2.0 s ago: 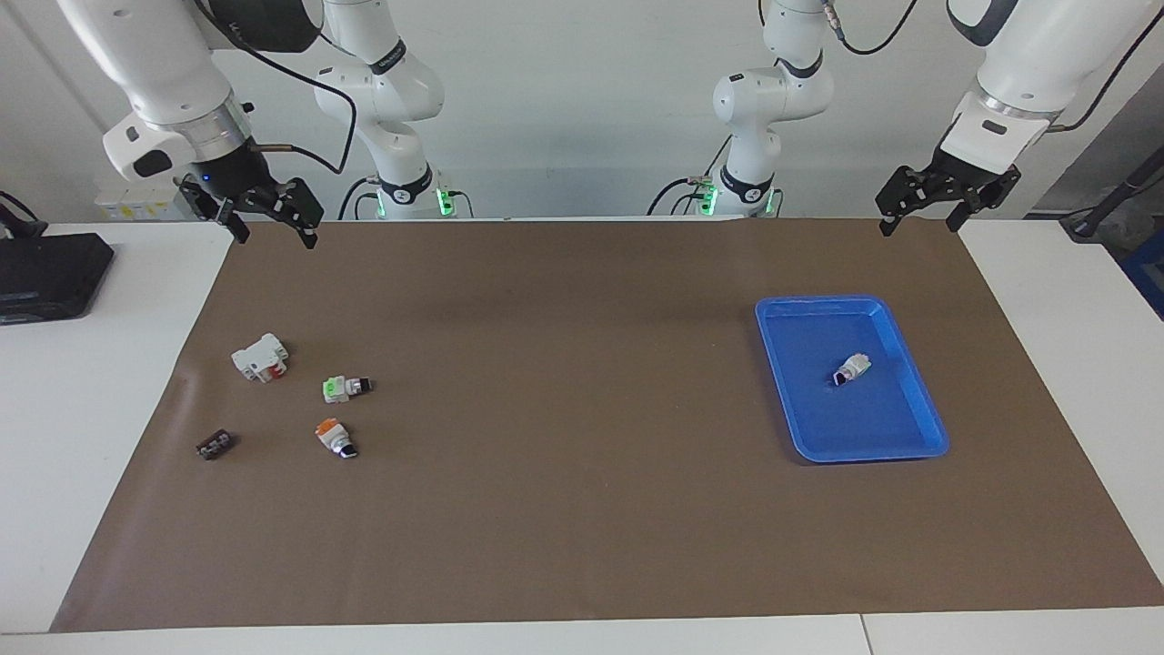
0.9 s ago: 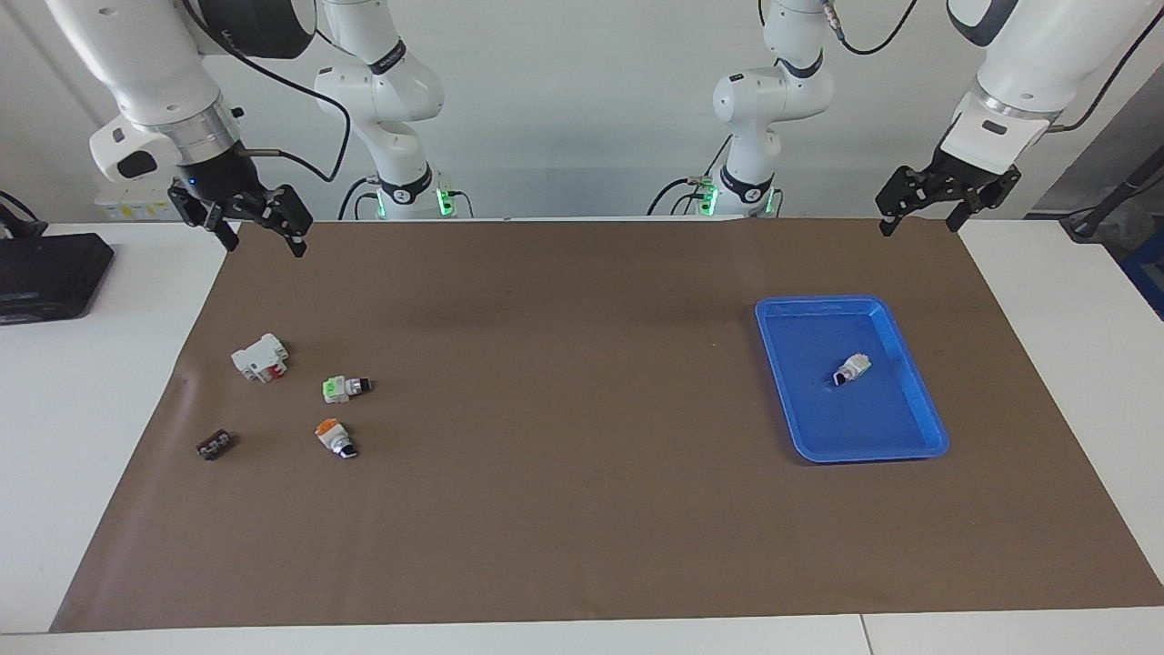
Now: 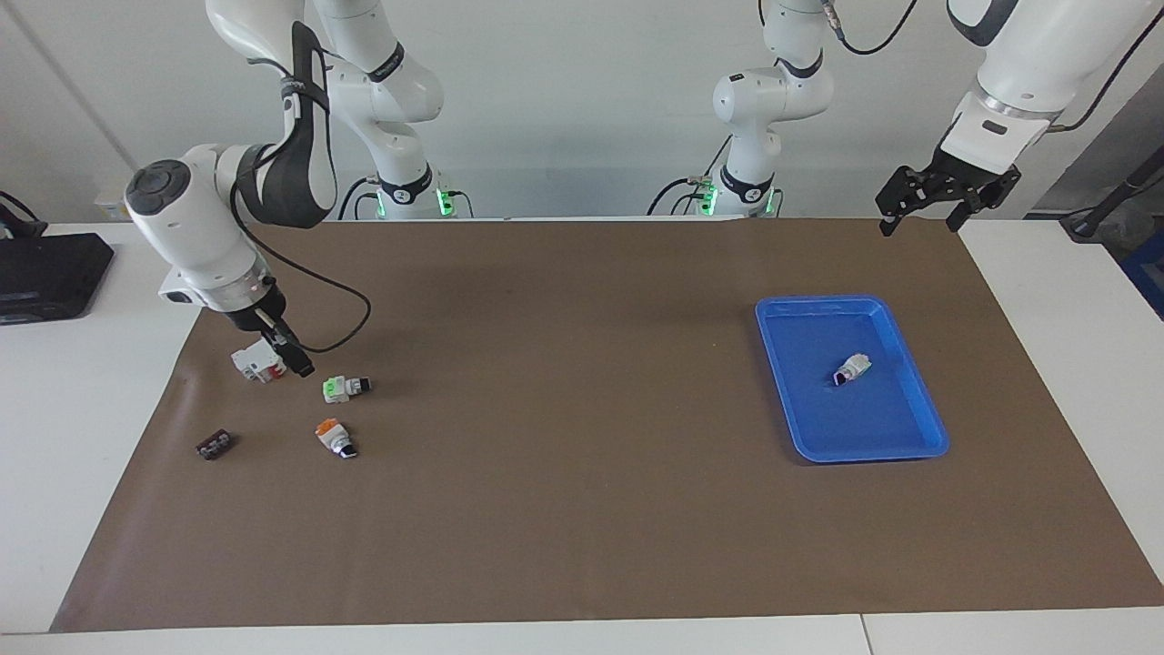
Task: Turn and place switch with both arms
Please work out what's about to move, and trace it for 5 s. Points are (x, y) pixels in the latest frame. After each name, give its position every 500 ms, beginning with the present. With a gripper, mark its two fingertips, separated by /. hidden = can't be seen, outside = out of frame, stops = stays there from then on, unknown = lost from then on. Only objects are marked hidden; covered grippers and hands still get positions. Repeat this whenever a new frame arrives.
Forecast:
white switch with green mark and black knob: (346, 388) (346, 388) (346, 388) (346, 388) (346, 388) (346, 387) (352, 378) (379, 353) (463, 297) (607, 228) (685, 225)
robot's right gripper: (285, 340)/(309, 374) (318, 367)/(331, 404) (328, 371)/(341, 407) (335, 372)/(347, 408) (337, 375)/(348, 408) (338, 379)/(348, 406) (346, 379)/(354, 395) (397, 337)/(404, 352) (525, 267)/(531, 285) (606, 231)/(611, 249) (685, 232)/(691, 247)

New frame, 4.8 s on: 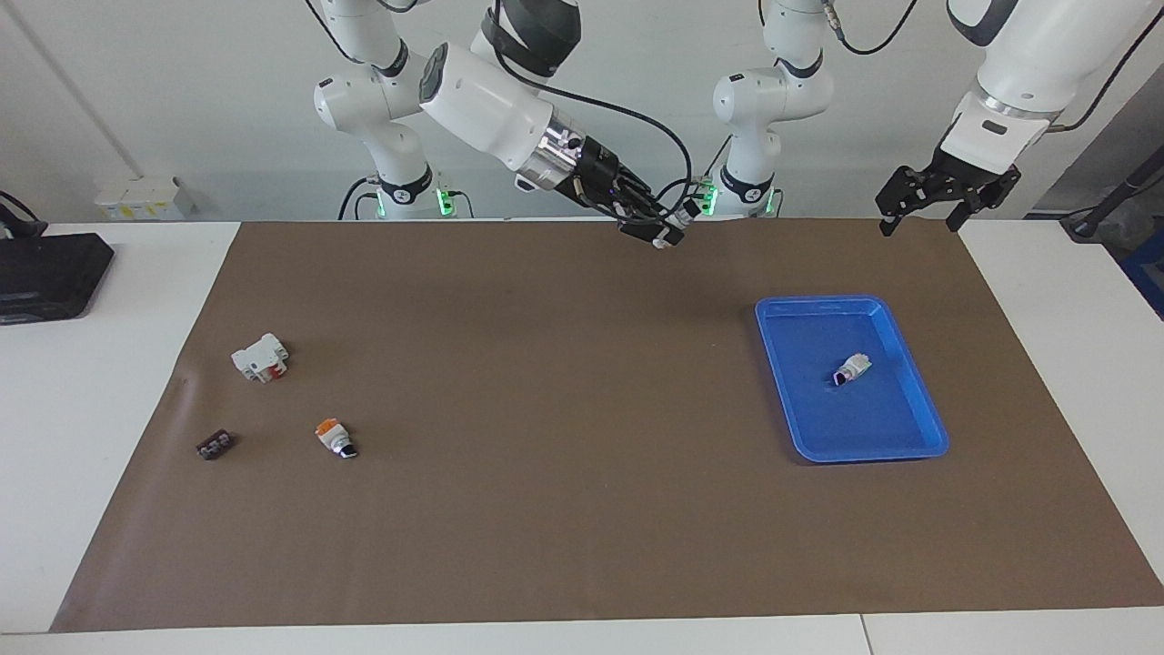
white switch with green mark and black knob: (678, 220) (698, 234) (704, 231) stops
robot's left gripper: (889, 230)/(950, 226) (876, 230)/(939, 226) (819, 222)/(867, 222) (785, 219)/(811, 217) (733, 220)/(749, 217) (726, 221)/(737, 220) stops
robot's right gripper: (671, 224)/(677, 240) (699, 237)/(704, 253) (705, 231)/(706, 250) stops

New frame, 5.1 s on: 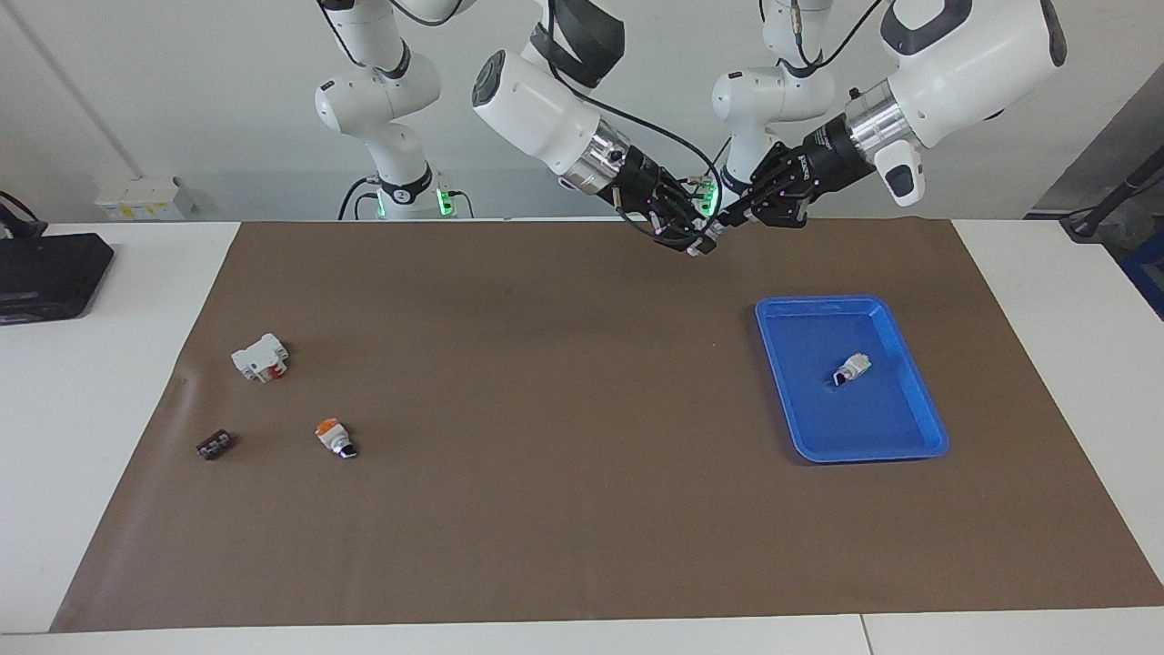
white switch with green mark and black knob: (707, 235) (707, 243) (710, 249) (712, 252) (717, 258) (741, 278) (796, 303) (862, 317) (899, 332) (888, 336) (883, 338)
robot's left gripper: (732, 220)/(731, 215) (733, 226)/(731, 220) (738, 236)/(734, 230) (740, 237)/(737, 231) (746, 242)/(742, 236) (764, 259)/(760, 254) (828, 289)/(824, 284) (898, 305)/(895, 302) (917, 318)/(917, 314) (892, 324)/(893, 321) (907, 329)/(924, 308)
robot's right gripper: (709, 231)/(712, 249) (709, 238)/(712, 256) (712, 246)/(715, 264) (713, 245)/(716, 264) (712, 239)/(716, 261) (699, 206)/(711, 241) (636, 216)/(666, 238) (486, 282)/(538, 292) (372, 282)/(432, 290) (247, 254)/(311, 258) (247, 235)/(313, 238)

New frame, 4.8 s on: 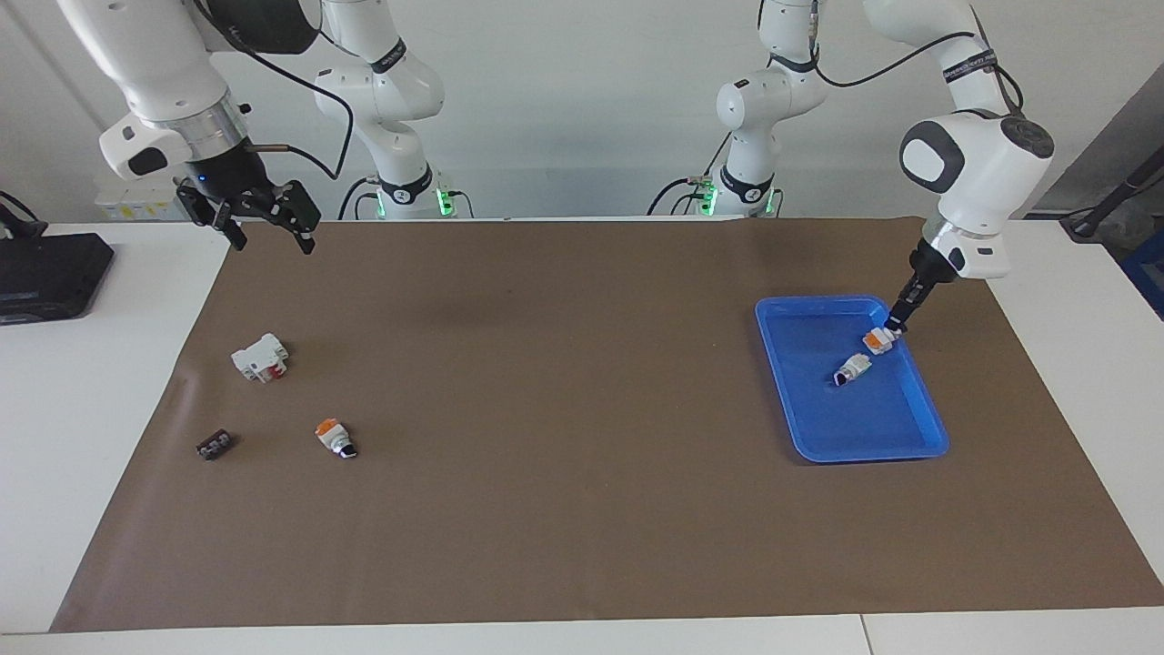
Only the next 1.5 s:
robot's left gripper: (892, 328)/(900, 317) (918, 318)/(944, 297) (859, 283)/(902, 269) (853, 248)/(907, 247)

